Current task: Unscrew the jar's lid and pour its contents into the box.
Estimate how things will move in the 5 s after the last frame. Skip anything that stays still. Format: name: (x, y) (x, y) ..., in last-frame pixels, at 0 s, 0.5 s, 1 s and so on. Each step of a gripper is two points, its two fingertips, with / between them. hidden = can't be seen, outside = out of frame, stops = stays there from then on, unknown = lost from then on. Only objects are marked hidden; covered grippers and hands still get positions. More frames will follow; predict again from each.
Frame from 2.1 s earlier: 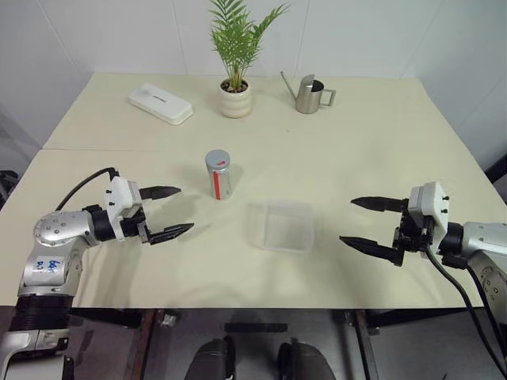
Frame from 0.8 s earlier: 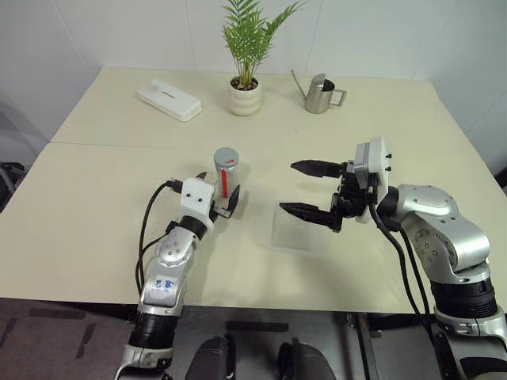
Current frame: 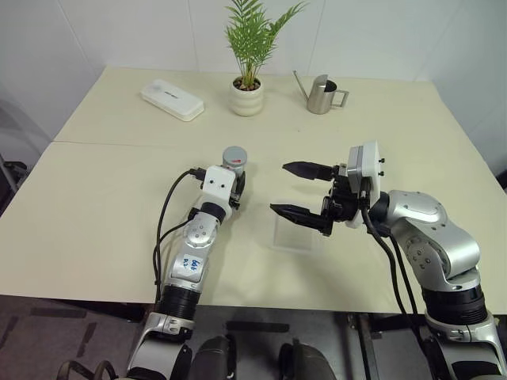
silver jar with red stripe: (235, 173) (220, 165) (229, 185) (234, 191) (236, 193) (239, 198) (243, 206) (241, 200) (240, 192) (242, 191) (238, 189)
gray lid with red mark: (234, 157) (219, 147) (227, 168) (232, 174) (233, 175) (237, 179) (241, 186) (239, 179) (237, 170) (239, 169) (234, 167)
left gripper: (221, 167)/(245, 171) (205, 158)/(230, 161) (221, 174)/(233, 193) (227, 179)/(237, 200) (229, 181)/(240, 201) (233, 184)/(245, 205) (237, 188)/(248, 213) (236, 184)/(247, 207) (235, 177)/(246, 198) (236, 175)/(247, 196) (232, 173)/(243, 195)
right gripper: (282, 166)/(269, 205) (284, 170)/(271, 207) (242, 159)/(227, 197) (228, 157)/(214, 192) (228, 158)/(217, 188) (228, 163)/(225, 189) (225, 165)/(235, 198) (226, 134)/(230, 179) (222, 141)/(217, 183) (225, 138)/(220, 179) (285, 127)/(276, 159)

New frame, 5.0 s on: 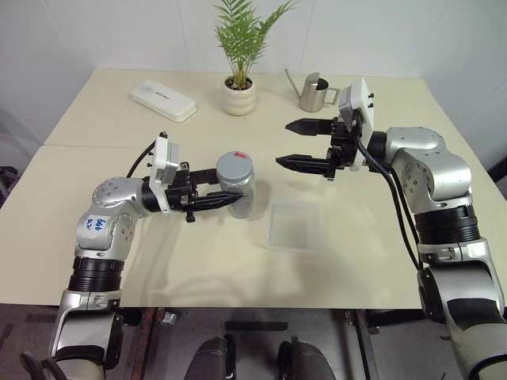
gray lid with red mark: (234, 167) (236, 169) (239, 172) (238, 169) (238, 173) (238, 173) (238, 172) (238, 172) (238, 172) (238, 172) (237, 153)
right gripper: (285, 127)/(276, 159) (258, 130)/(254, 167) (224, 146)/(219, 186) (237, 143)/(234, 182) (263, 137)/(258, 174) (236, 142)/(233, 183) (223, 143)/(220, 181) (232, 144)/(229, 181) (237, 146)/(236, 183) (227, 150)/(223, 187) (223, 139)/(221, 162)

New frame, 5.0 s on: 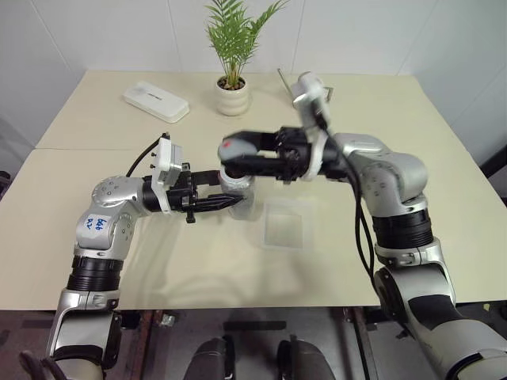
silver jar with red stripe: (238, 192) (233, 197) (238, 186) (246, 172) (267, 155) (300, 147) (308, 168) (245, 162) (183, 156) (142, 154) (136, 159)
gray lid with red mark: (237, 153) (339, 159) (366, 193) (376, 213) (385, 227) (387, 228) (388, 229) (384, 227) (379, 224) (376, 222) (372, 221)
left gripper: (234, 176)/(244, 197) (231, 184)/(240, 204) (237, 174)/(245, 194) (245, 161)/(253, 181) (268, 148)/(274, 161) (305, 160)/(309, 143) (312, 179)/(317, 175) (242, 167)/(254, 164) (172, 155)/(191, 154) (126, 152)/(152, 150) (104, 174)/(137, 180)
right gripper: (223, 139)/(221, 162) (336, 146)/(322, 163) (351, 171)/(337, 192) (346, 180)/(334, 210) (350, 198)/(336, 231) (372, 219)/(353, 245) (368, 215)/(346, 239) (362, 201)/(341, 228) (355, 187)/(335, 217) (349, 178)/(330, 209) (343, 181)/(325, 212)

